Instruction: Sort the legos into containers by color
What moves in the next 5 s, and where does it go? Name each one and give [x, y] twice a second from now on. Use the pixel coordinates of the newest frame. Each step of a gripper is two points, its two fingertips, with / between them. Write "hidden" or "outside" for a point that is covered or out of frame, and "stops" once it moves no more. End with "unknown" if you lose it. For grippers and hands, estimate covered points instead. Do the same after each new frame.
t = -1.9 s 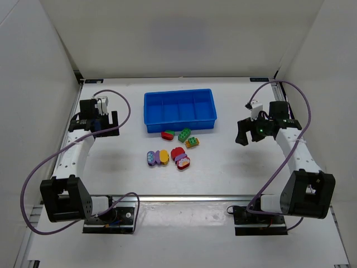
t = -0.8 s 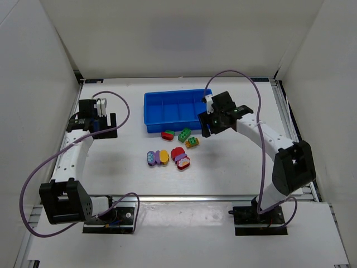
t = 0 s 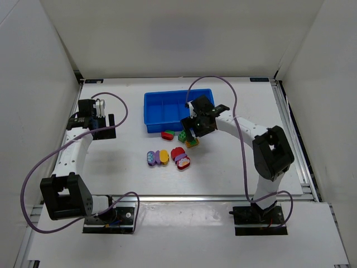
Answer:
flat yellow lego brick: [192, 143] [192, 143] [192, 143] [192, 143] [191, 144] [177, 104] [165, 109] [164, 110] [164, 110] [164, 111] [163, 113]
small green lego brick: [192, 141] [192, 141] [192, 141] [192, 141] [192, 142] hidden [167, 110] [168, 109] [168, 110] [169, 110] [172, 107]
robot's left gripper: [93, 138]/[112, 137] [94, 139]/[113, 137] [94, 139]/[113, 138] [94, 139]/[113, 138] [95, 139]/[114, 138] [122, 123]/[136, 132] [143, 113]/[151, 123] [160, 110]/[169, 125] [157, 105]/[167, 115] [159, 104]/[168, 113] [163, 108]/[169, 114]
robot's right gripper: [188, 140]/[202, 134] [186, 140]/[198, 135] [186, 142]/[196, 137] [187, 143]/[196, 138] [189, 143]/[194, 141] [179, 101]/[182, 100] [165, 110]/[166, 112] stops

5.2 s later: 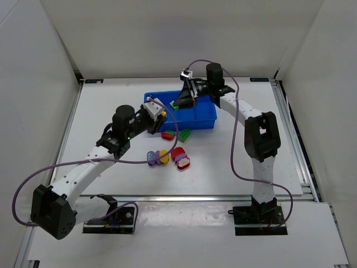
flat yellow lego brick: [162, 114] [156, 116] [153, 114] [151, 111] [152, 113] [154, 116] stops
small green lego brick: [174, 106] [198, 97] hidden hidden hidden [208, 113] [209, 113] [209, 113] hidden hidden hidden
robot's left gripper: [161, 112]/[167, 118] [152, 113]/[158, 118] [147, 102]/[153, 103] [149, 108]/[155, 109] [150, 110]/[156, 111] [147, 110]/[158, 111] [136, 88]/[147, 90] [132, 100]/[143, 101] [133, 101]/[143, 102] [134, 106]/[144, 106] [133, 108]/[144, 109]
robot's right gripper: [173, 105]/[174, 108] [196, 96]/[198, 98] [204, 102]/[208, 102] [206, 109]/[210, 108] [206, 108]/[210, 107] [202, 110]/[210, 106] [195, 109]/[196, 99] [182, 141]/[177, 131] [185, 141]/[179, 133] stops

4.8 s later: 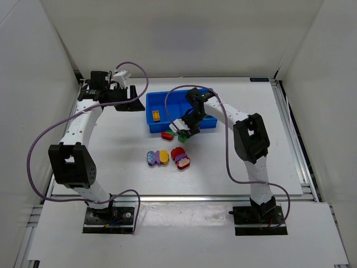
flat green lego brick: [184, 134] [184, 134] [185, 132] [181, 115] [173, 106] [169, 102] [168, 103] [170, 101] [177, 97] [187, 95] [200, 101]
small green lego brick: hidden hidden hidden [184, 119] [175, 111] [170, 107] [168, 108] [167, 110] [167, 112] stops
small green lego brick: [182, 138] [183, 139] [183, 135] [176, 115] [168, 106] [164, 102] [162, 103] [161, 104] [161, 106] stops
flat green lego brick: [185, 137] [185, 137] [185, 136] [179, 120] [169, 111] [164, 108] [163, 109] [162, 110] [162, 113] stops
robot's left gripper: [134, 108]/[144, 109] [133, 108]/[144, 109] [135, 113]/[144, 113] [142, 124]/[150, 129] [153, 114]/[159, 118] [159, 108]/[162, 110] [161, 107]/[163, 108] [161, 105]/[163, 106] [162, 107]/[164, 108] [161, 110]/[163, 110] [160, 111]/[162, 112]
robot's right gripper: [186, 138]/[180, 130] [186, 139]/[181, 133] [187, 138]/[183, 134] [183, 107]/[184, 105] [171, 99]/[171, 100] [167, 101]/[167, 102] [165, 101]/[165, 103] [163, 103]/[163, 104] [166, 101]/[166, 102] [184, 93]/[185, 94] [201, 100]/[205, 99]

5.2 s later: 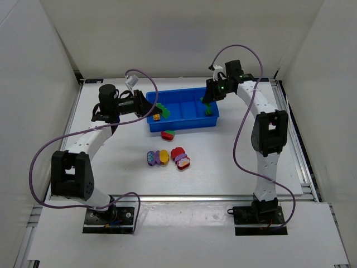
small green lego brick: [166, 113] [166, 113] [167, 114] [169, 114] [171, 113] [172, 113] [175, 110] [187, 104] [199, 105] [205, 110] [203, 112]
small green lego brick: [160, 107] [160, 107] [161, 108] [164, 107] [166, 107] stops
flat green lego brick: [161, 113] [161, 113] [162, 114] [165, 114] [167, 113] stops
robot's left gripper: [160, 109]/[162, 110] [160, 109]/[162, 111] [162, 110]/[163, 112] [167, 109]/[167, 111] stops
robot's right gripper: [203, 102]/[207, 101] [202, 107]/[210, 105] [190, 99]/[189, 98] [176, 106]/[174, 105] [173, 110]/[170, 109] [170, 112]/[169, 111] [172, 111]/[170, 110] [188, 100]/[186, 99] [197, 105]/[199, 104] [205, 106]/[208, 104] [202, 108]/[209, 104]

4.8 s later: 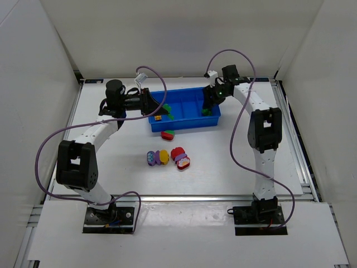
robot's left gripper: [168, 110]/[168, 112] [168, 112]/[169, 114] [171, 115]/[171, 117] [171, 114]/[171, 116] [171, 113]/[172, 115] [171, 113]/[172, 115] [171, 113]/[172, 115] [171, 114]/[172, 116] [171, 114]/[172, 116] [169, 120]/[171, 124] [167, 113]/[171, 118]
robot's right gripper: [203, 108]/[210, 104] [195, 92]/[198, 91] [177, 98]/[177, 98] [174, 104]/[172, 103] [172, 108]/[170, 107] [171, 109]/[169, 108] [171, 110]/[168, 109] [170, 112]/[167, 111] [169, 113]/[167, 112] [172, 108]/[171, 108] [169, 105]/[169, 105]

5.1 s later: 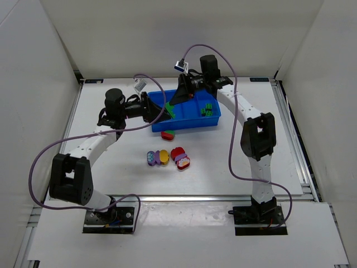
small green lego brick: [170, 107] [170, 104] [169, 105] [169, 106] [168, 106] [178, 99] [194, 99] [209, 111] stops
flat green lego brick: [170, 113] [169, 111] [169, 111] [168, 112] [168, 113] [169, 113] [167, 106] [164, 93] [167, 88] [191, 87] [201, 94]
robot's left gripper: [167, 112]/[171, 117] [168, 111]/[172, 115] [168, 110]/[171, 114] [169, 110]/[171, 113] [169, 110]/[171, 112] [169, 110]/[171, 112] [166, 106]/[168, 108] [161, 91]/[165, 93] [165, 84]/[169, 86] [190, 84]/[193, 86] [204, 95]/[207, 97]
robot's right gripper: [169, 103]/[169, 104] [169, 100]/[168, 101] [169, 101]/[168, 102] [167, 103]/[166, 104] [167, 103]/[166, 104] [177, 93]/[177, 94] [194, 96]/[195, 96] [208, 110]/[211, 108] [206, 110]/[215, 105] [217, 94]/[227, 87] [227, 100]/[238, 95]

